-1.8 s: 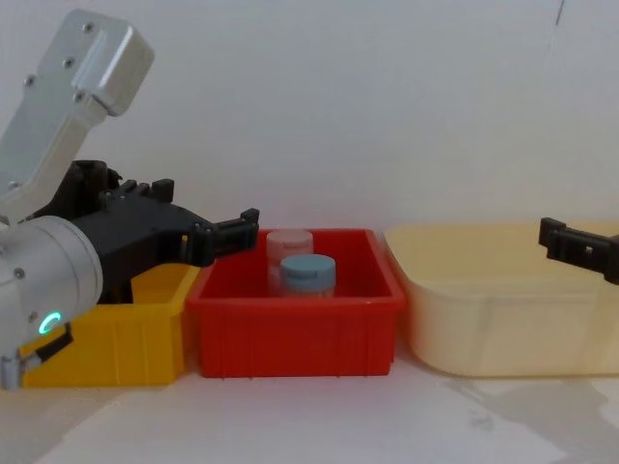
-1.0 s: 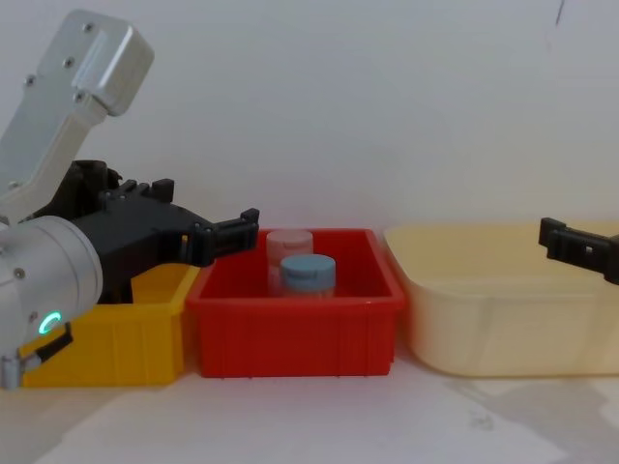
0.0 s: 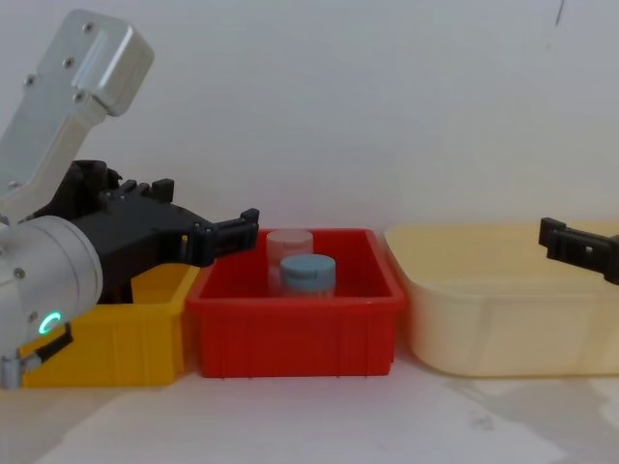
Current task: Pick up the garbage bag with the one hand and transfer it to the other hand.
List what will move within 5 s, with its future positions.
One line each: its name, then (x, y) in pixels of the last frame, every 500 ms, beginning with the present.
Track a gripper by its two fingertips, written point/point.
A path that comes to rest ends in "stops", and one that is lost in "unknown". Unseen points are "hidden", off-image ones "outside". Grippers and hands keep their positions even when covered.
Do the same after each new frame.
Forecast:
left gripper: (253, 229)/(167, 193) (253, 229)/(167, 193) (253, 222)/(168, 187) (234, 177)/(146, 146) (185, 148)/(105, 125) (127, 143)/(61, 129) (68, 137)/(18, 134) (47, 142)/(0, 144) (57, 163)/(12, 170) (79, 181)/(37, 188) (129, 199)/(95, 206)
right gripper: (545, 236)/(617, 218) (545, 236)/(617, 218) (540, 228)/(617, 213) (500, 188)/(589, 176) (434, 164)/(517, 153) (366, 164)/(430, 151) (298, 164)/(343, 149) (267, 174)/(304, 158) (264, 190)/(299, 173) (268, 203)/(302, 187) (266, 211)/(302, 194)

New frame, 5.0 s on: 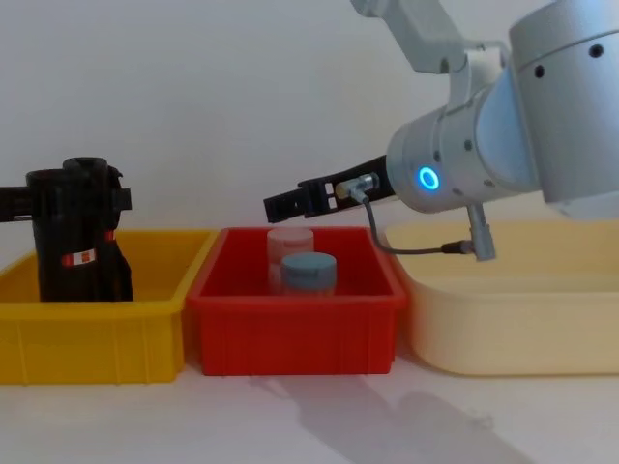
black garbage bag roll: (72, 263) (75, 263) (78, 263) (81, 263) (81, 263) (81, 263) (81, 263) (81, 263) (81, 263) (82, 262) (102, 216)
blue-lidded toothpick jar: (309, 302) (309, 302) (309, 302) (309, 302) (309, 302) (309, 302) (309, 302) (309, 302) (309, 302) (311, 301) (320, 255)
left gripper: (129, 199)/(95, 206) (123, 202)/(97, 208) (117, 204)/(100, 209) (112, 206)/(102, 211) (112, 206)/(102, 211) (112, 206)/(102, 211) (112, 206)/(102, 211) (112, 206)/(102, 211) (112, 206)/(102, 211) (113, 205)/(103, 210) (138, 162)/(124, 162)
right gripper: (266, 211)/(302, 194) (260, 220)/(297, 203) (255, 229)/(291, 212) (249, 238)/(285, 219) (248, 244)/(280, 226) (257, 256)/(286, 237) (262, 271)/(291, 251) (266, 282)/(294, 263) (271, 284)/(292, 269) (275, 284)/(290, 271) (285, 235)/(300, 224)

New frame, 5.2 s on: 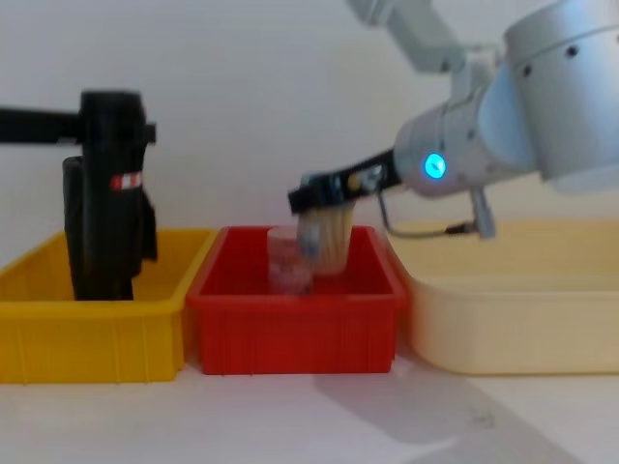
black garbage bag roll: (114, 186) (188, 94) (246, 85) (305, 77) (336, 72) (341, 70) stops
blue-lidded toothpick jar: (325, 224) (378, 124) (464, 142) (550, 160) (591, 214) (584, 260) (576, 271) stops
left gripper: (154, 133)/(138, 130) (228, 40)/(211, 34) (284, 32)/(270, 27) (340, 25)/(328, 21) (371, 21)/(361, 17) (377, 19)/(367, 15) stops
right gripper: (291, 203)/(306, 193) (343, 102)/(362, 93) (428, 122)/(445, 113) (512, 142)/(529, 133) (552, 163)/(572, 152) (552, 174)/(580, 161) (530, 170)/(563, 158) (478, 163)/(516, 152) (371, 153)/(410, 144) (314, 135)/(349, 129) (305, 117)/(336, 113)

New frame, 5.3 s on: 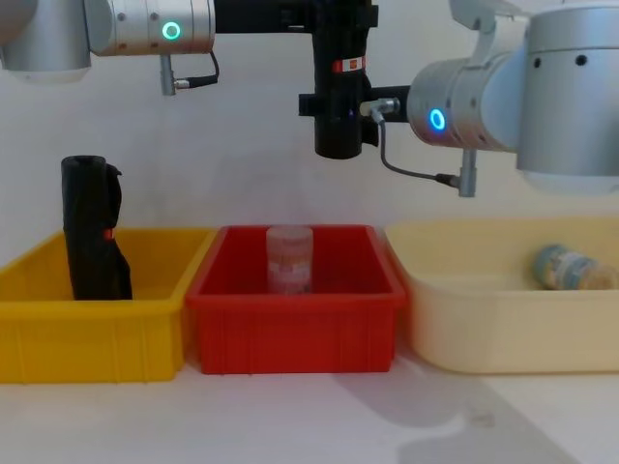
black garbage bag roll: (341, 69) (341, 69) (341, 69) (339, 69) (336, 70) (337, 68) (356, 61) (421, 73) (485, 105) (512, 190) (517, 236)
left gripper: (377, 17)/(368, 14) (377, 17)/(368, 14) (377, 17)/(368, 14) (377, 17)/(368, 14) (377, 17)/(368, 14) (384, 17)/(366, 13) (389, 16)/(366, 14) stops
right gripper: (300, 105)/(329, 103) (290, 92)/(317, 91) (290, 90)/(315, 89) (293, 89)/(313, 89) (296, 89)/(311, 88) (298, 88)/(312, 87) (317, 82)/(331, 81) (382, 95)/(396, 94) (446, 126)/(459, 125) (462, 143)/(483, 139) (461, 145)/(487, 139)

